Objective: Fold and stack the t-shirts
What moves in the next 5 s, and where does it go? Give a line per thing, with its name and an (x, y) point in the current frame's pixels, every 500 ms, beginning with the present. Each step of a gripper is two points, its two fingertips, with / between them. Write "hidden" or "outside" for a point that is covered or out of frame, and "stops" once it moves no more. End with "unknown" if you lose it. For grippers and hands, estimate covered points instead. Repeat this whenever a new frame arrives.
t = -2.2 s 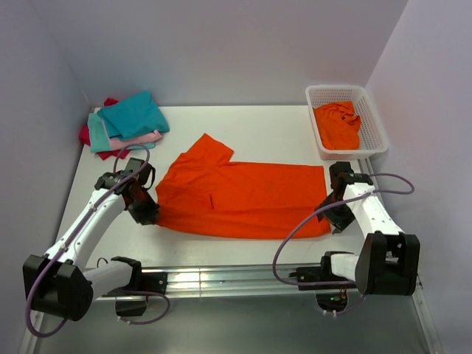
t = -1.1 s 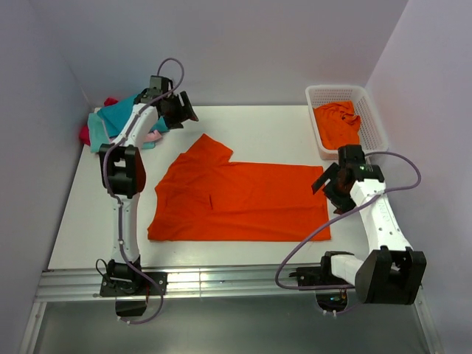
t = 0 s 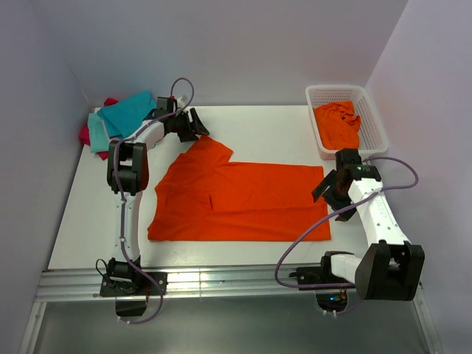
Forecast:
robot's left gripper: (199, 140)/(209, 135) (204, 141)/(206, 140) (206, 142)/(206, 142) (202, 152)/(202, 152) (200, 156)/(200, 156) (198, 158)/(198, 158) (194, 162)/(194, 162) (191, 163)/(191, 163) (190, 165)/(190, 165) (188, 167)/(188, 167) (174, 166)/(174, 166)
robot's right gripper: (317, 202)/(336, 218) (317, 201)/(336, 217) (314, 172)/(332, 186) (309, 163)/(326, 174) (314, 166)/(321, 170) (314, 165)/(328, 172) (317, 167)/(330, 170) (315, 177)/(328, 180) (309, 178)/(321, 183) (294, 176)/(309, 180) (281, 163)/(297, 166)

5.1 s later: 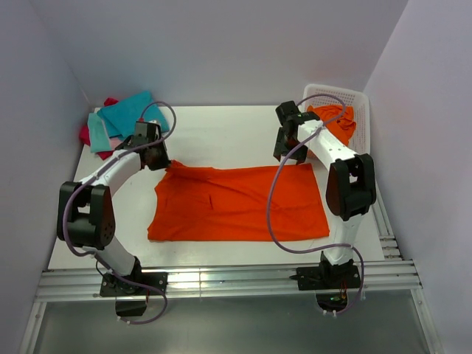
orange t-shirt: (236, 204) (224, 201) (222, 200) (222, 199) (222, 198) (223, 189) (224, 183) (227, 185) (227, 190) (226, 196) (226, 198)
robot's left gripper: (169, 165)/(169, 165) (150, 156)/(150, 156) (153, 156)/(153, 156) (154, 148)/(154, 148) (154, 150)/(154, 150) (164, 127)/(164, 127) (176, 127)/(176, 127) (167, 130)/(167, 130) (163, 172)/(163, 172) (145, 182)/(166, 172) (165, 189)/(173, 184)
robot's right gripper: (281, 160)/(296, 163) (278, 159)/(293, 160) (277, 152)/(291, 154) (281, 154)/(293, 156) (287, 156)/(287, 156) (296, 144)/(296, 144) (305, 146)/(305, 146) (308, 146)/(308, 146) (314, 187)/(314, 187) (304, 175)/(326, 186) (293, 188)/(298, 190)

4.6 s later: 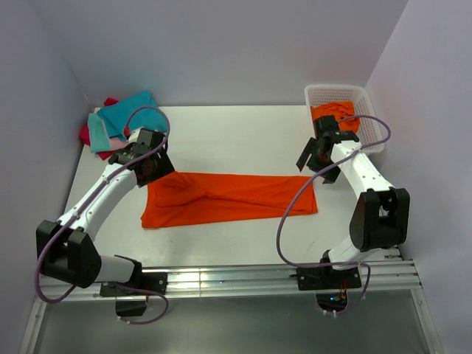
orange t-shirt: (226, 198) (226, 198) (226, 194) (218, 198) (214, 201) (215, 196) (219, 182) (223, 172) stops
robot's left gripper: (149, 180)/(168, 171) (170, 191)/(172, 190) (175, 184)/(175, 184) (212, 140)/(213, 139) (215, 101)/(235, 93) (180, 137)/(200, 130) (162, 162)/(182, 153) (158, 179)/(178, 171) (176, 220)/(194, 215) (202, 238)/(217, 234) (205, 239)/(218, 234)
robot's right gripper: (302, 171)/(323, 182) (294, 192)/(296, 192) (295, 199)/(295, 199) (229, 242)/(229, 242) (215, 237)/(231, 226) (211, 199)/(211, 199) (214, 181)/(214, 181) (216, 146)/(235, 147) (254, 190)/(274, 191) (250, 226)/(265, 228) (239, 236)/(248, 236)

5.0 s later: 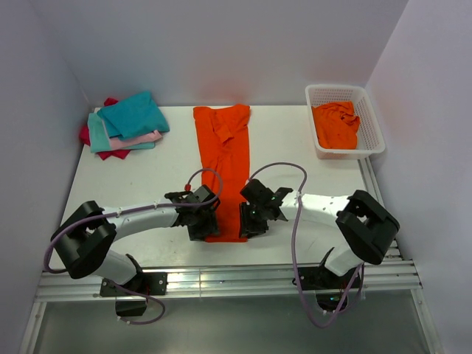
orange t-shirt: (223, 171) (224, 170) (224, 161) (224, 152) (223, 147) (223, 147) (223, 147) (223, 147) (223, 147) (229, 161) (233, 172)
robot's left gripper: (205, 238)/(218, 235) (212, 231)/(212, 231) (213, 204)/(213, 204) (205, 173)/(205, 173) (192, 145)/(211, 135) (179, 167)/(200, 154) (199, 191)/(218, 180) (200, 192)/(218, 182) (209, 191)/(209, 191) (210, 201)/(210, 201) (209, 208)/(209, 208)
robot's right gripper: (239, 236)/(247, 236) (243, 233)/(243, 233) (239, 204)/(239, 204) (240, 174)/(240, 174) (230, 141)/(251, 145) (249, 165)/(271, 171) (240, 181)/(259, 186) (240, 185)/(253, 188) (245, 188)/(245, 188) (254, 197)/(254, 197) (264, 208)/(264, 208)

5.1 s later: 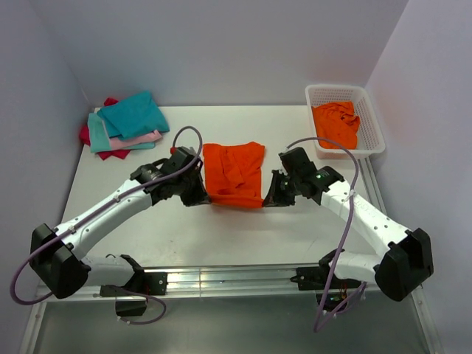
orange t-shirt: (234, 175) (234, 169) (234, 166) (234, 166) (235, 166) (230, 160) (188, 114) (124, 103) (122, 113) stops
robot's left gripper: (210, 201)/(210, 201) (202, 152)/(208, 150) (170, 165)/(190, 155) (193, 175)/(209, 165) (212, 164)/(212, 164) (209, 144)/(209, 144) (178, 96)/(178, 96) (93, 96)/(97, 91) (97, 131)/(108, 114) (124, 112)/(140, 97) (120, 156)/(142, 141)
robot's right gripper: (264, 204)/(264, 204) (253, 150)/(256, 151) (264, 166)/(287, 171) (274, 190)/(297, 194) (276, 189)/(300, 193) (278, 189)/(302, 193) (281, 202)/(305, 206) (281, 210)/(305, 214) (277, 204)/(301, 208) (274, 192)/(298, 198) (282, 154)/(306, 158)

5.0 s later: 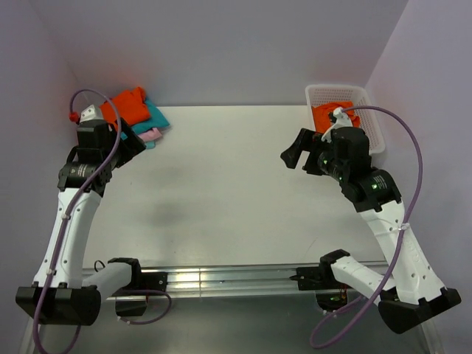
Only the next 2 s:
robot's left gripper: (120, 156)/(142, 141) (111, 149)/(134, 134) (108, 149)/(131, 133) (106, 147)/(130, 131) (103, 146)/(128, 131)

